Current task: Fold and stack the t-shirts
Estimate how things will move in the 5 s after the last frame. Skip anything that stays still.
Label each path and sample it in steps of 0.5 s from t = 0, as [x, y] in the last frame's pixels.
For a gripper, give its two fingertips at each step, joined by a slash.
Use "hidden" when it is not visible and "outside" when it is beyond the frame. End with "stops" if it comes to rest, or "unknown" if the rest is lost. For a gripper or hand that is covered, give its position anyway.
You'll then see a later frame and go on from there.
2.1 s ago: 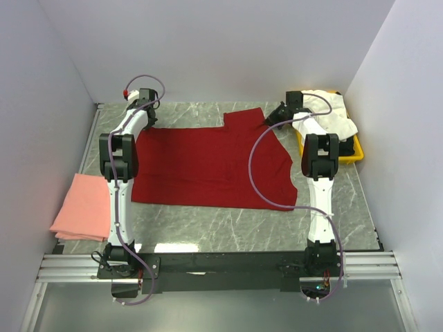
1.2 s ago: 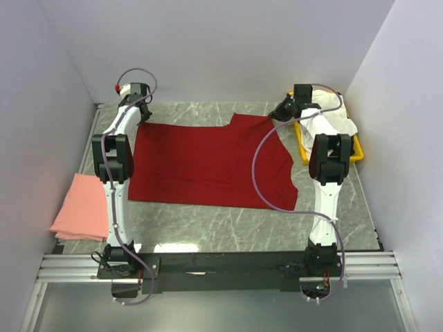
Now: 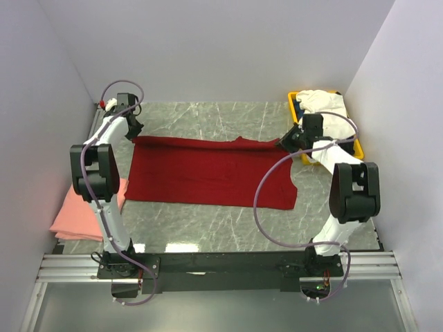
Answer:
robot's left gripper: [135, 135]/[135, 135] [134, 151]/[134, 151] [132, 153]/[132, 153] [132, 160]/[132, 160] [131, 164]/[131, 164] [124, 170]/[132, 157] [148, 166]/[157, 155] [153, 167]/[162, 157] [154, 167]/[163, 157] [154, 169]/[163, 160] [157, 170]/[166, 161]
robot's right gripper: [275, 144]/[275, 144] [275, 158]/[275, 158] [278, 162]/[278, 162] [278, 169]/[278, 169] [278, 174]/[278, 174] [274, 171]/[279, 175] [248, 147]/[254, 150] [240, 153]/[246, 154] [248, 160]/[248, 160] [245, 169]/[245, 169] [239, 184]/[240, 184]

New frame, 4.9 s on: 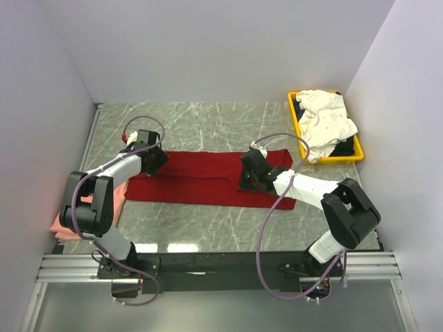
robot's left gripper: [156, 170]/[166, 161] [187, 166]/[199, 161] [228, 178]/[241, 179] [234, 182]/[245, 183] [238, 185]/[242, 186] [237, 185]/[237, 185] [234, 178]/[234, 178] [227, 180]/[228, 180] [222, 184]/[230, 185] [223, 177]/[231, 178] [230, 188]/[234, 188]
robot's right gripper: [240, 184]/[240, 184] [253, 169]/[258, 170] [269, 159]/[274, 162] [267, 157]/[272, 159] [267, 160]/[271, 162] [268, 164]/[268, 164] [270, 169]/[270, 169] [269, 185]/[269, 185] [270, 191]/[270, 191] stops

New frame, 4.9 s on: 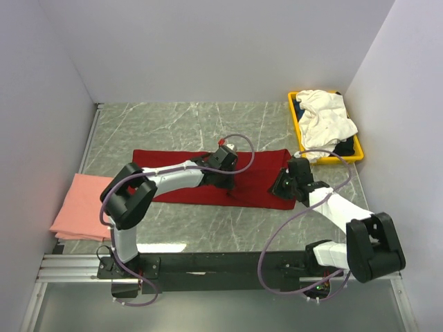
dark red t-shirt: [211, 178] [211, 178] [211, 178] [212, 178] [214, 180] [214, 182] [214, 183] [214, 183] [214, 183] [211, 180] [201, 173]
robot's left gripper: [230, 186]/[234, 187] [228, 191]/[232, 192] [197, 170]/[207, 167] [188, 186]/[196, 183] [198, 195]/[206, 191] [219, 211]/[227, 207] [219, 158]/[232, 152] [227, 135]/[246, 141] [235, 149]/[252, 160] [240, 148]/[257, 157] [196, 129]/[213, 125]
robot's right gripper: [269, 191]/[271, 192] [270, 190]/[272, 191] [265, 172]/[270, 175] [256, 171]/[261, 174] [249, 158]/[254, 160] [240, 146]/[246, 147] [249, 130]/[256, 133] [280, 144]/[286, 150] [282, 155]/[290, 161] [280, 156]/[287, 162] [271, 157]/[278, 162]

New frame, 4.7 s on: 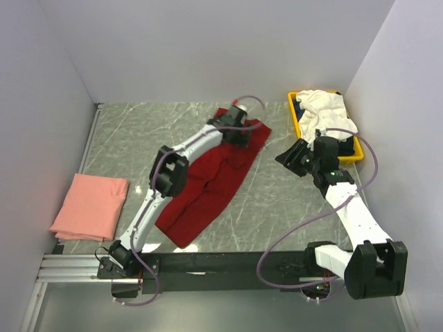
dark red t-shirt: [208, 177] [194, 170] [188, 167] [188, 167] [189, 167] [197, 169] [201, 171] [201, 172] [202, 174] stops
robot's left gripper: [225, 141]/[243, 145] [185, 125]/[202, 117] [187, 122]/[204, 114] [158, 153]/[174, 140] [150, 186]/[162, 175] [172, 198]/[181, 191] [172, 230]/[182, 222] [180, 238]/[183, 235] [180, 239]/[180, 239] [181, 243]/[183, 241] [176, 245]/[183, 239]
robot's right gripper: [277, 158]/[284, 163] [252, 160]/[260, 164] [222, 191]/[231, 191] [209, 226]/[217, 225] [208, 226]/[208, 226] [234, 223]/[234, 223] [239, 225]/[239, 225] [238, 226]/[238, 226] [242, 228]/[242, 228] [241, 230]/[246, 230] [242, 233]/[247, 233]

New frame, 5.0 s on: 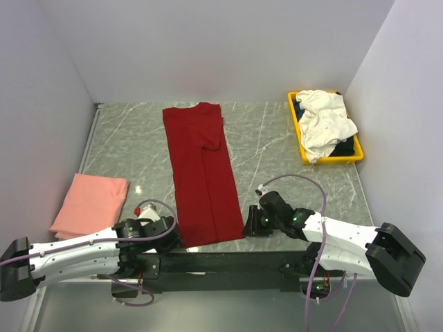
dark red t-shirt: [203, 176] [203, 176] [204, 174] [203, 165] [201, 156] [201, 152] stops
robot's left gripper: [176, 245]/[182, 240] [182, 244]/[182, 244] [183, 238]/[183, 238] [179, 207]/[179, 207] [179, 176]/[179, 176] [178, 163]/[178, 163] [177, 159]/[177, 159] [166, 163]/[177, 149] [186, 162]/[186, 162] [186, 189]/[186, 189] [180, 191]/[181, 190]
robot's right gripper: [242, 233]/[246, 233] [244, 234]/[244, 234] [247, 236]/[247, 236] [240, 202]/[240, 202] [230, 164]/[230, 164] [230, 148]/[230, 148] [228, 146]/[228, 146] [226, 141]/[232, 143] [220, 157]/[225, 158] [230, 182]/[235, 183] [235, 183]/[241, 185]

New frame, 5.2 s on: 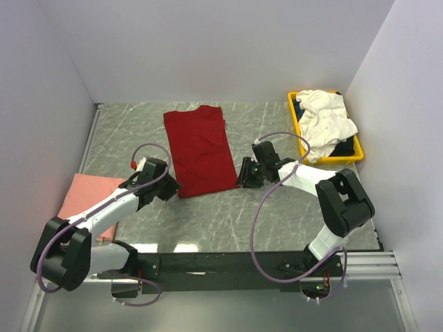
dark red t-shirt: [201, 151] [201, 151] [201, 153] [209, 170] [213, 178] [213, 174] [212, 180] [213, 173] [213, 166] [212, 159] [211, 158]
robot's left gripper: [176, 191]/[181, 185] [177, 199]/[183, 193] [182, 195]/[182, 195] [178, 212]/[178, 212] [178, 221]/[178, 221] [178, 211]/[178, 211] [174, 212]/[174, 212] [181, 187]/[181, 187] [181, 153]/[181, 153] [183, 135]/[183, 135] [170, 138]/[184, 126]
robot's right gripper: [236, 184]/[243, 185] [235, 185]/[241, 187] [238, 187]/[238, 187] [244, 216]/[244, 216] [244, 223]/[244, 223] [247, 210]/[247, 210] [248, 217]/[248, 217] [250, 185]/[250, 185] [244, 152]/[244, 152] [240, 136]/[240, 136] [241, 131]/[246, 133]

